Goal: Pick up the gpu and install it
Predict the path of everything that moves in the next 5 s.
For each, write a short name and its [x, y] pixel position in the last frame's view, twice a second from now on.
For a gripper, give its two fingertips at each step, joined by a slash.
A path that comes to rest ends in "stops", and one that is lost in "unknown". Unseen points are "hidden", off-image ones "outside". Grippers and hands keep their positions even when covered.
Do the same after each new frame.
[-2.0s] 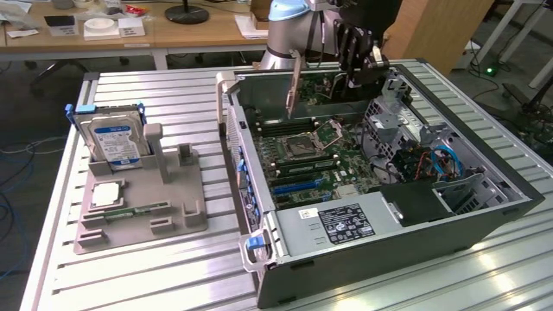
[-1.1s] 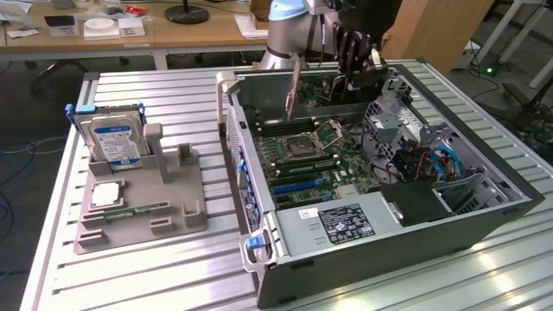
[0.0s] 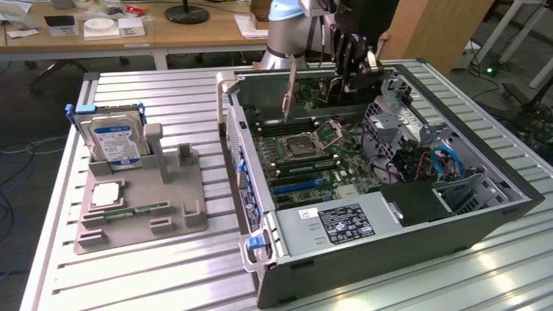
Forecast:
graphics card: [334, 92] [334, 92] [335, 93] [335, 94] [336, 95] [336, 97] [337, 98] [337, 98] stops

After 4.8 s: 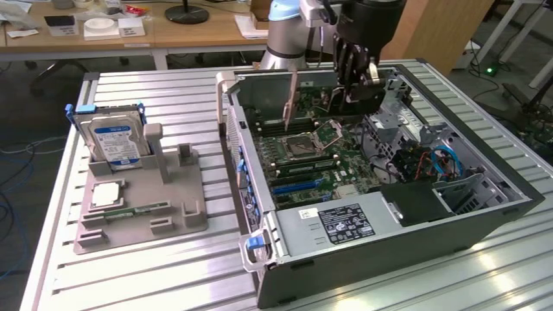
graphics card: [336, 102] [335, 103] [335, 105] [335, 106] [335, 107] [334, 108] [334, 110] [334, 111] [333, 113] [333, 115] [332, 120]
gripper: [341, 103]/[345, 110] [340, 104]/[344, 111] [340, 106]/[343, 113] [340, 107]/[343, 114] [340, 108]/[343, 115] [339, 110]/[343, 117] [339, 111]/[342, 118] [339, 112]/[342, 119] [339, 113]/[342, 121] [339, 116]/[342, 123] [338, 121]/[341, 128]

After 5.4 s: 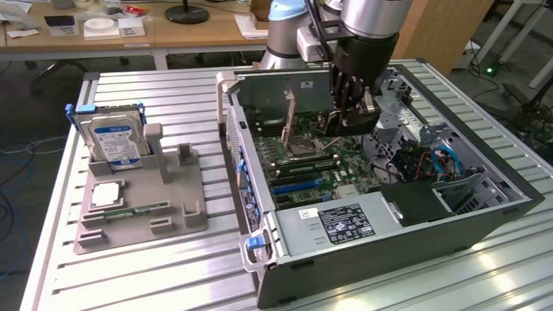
graphics card: [331, 124] [330, 128] [328, 132] [327, 136] [325, 140] [322, 143] [318, 146] [314, 149] [311, 151] stops
gripper: [337, 125]/[341, 132] [337, 130]/[340, 138] [336, 134]/[339, 141] [334, 137]/[337, 145] [333, 141]/[336, 148] [329, 145]/[332, 152] [326, 147]/[330, 154] [321, 149]/[324, 157] [319, 153]/[322, 160] stops

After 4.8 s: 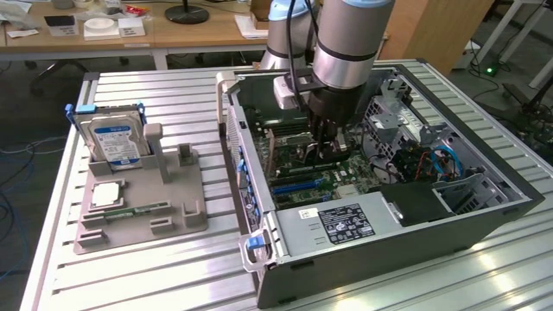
graphics card: [308, 153] [307, 155] [305, 158] [303, 161] [301, 163] [301, 165] stops
gripper: [316, 154]/[319, 161] [314, 157]/[317, 164] [311, 160]/[314, 167] [310, 162]/[313, 169] [308, 165]/[310, 172] [306, 166]/[309, 173] [305, 168]/[308, 176] stops

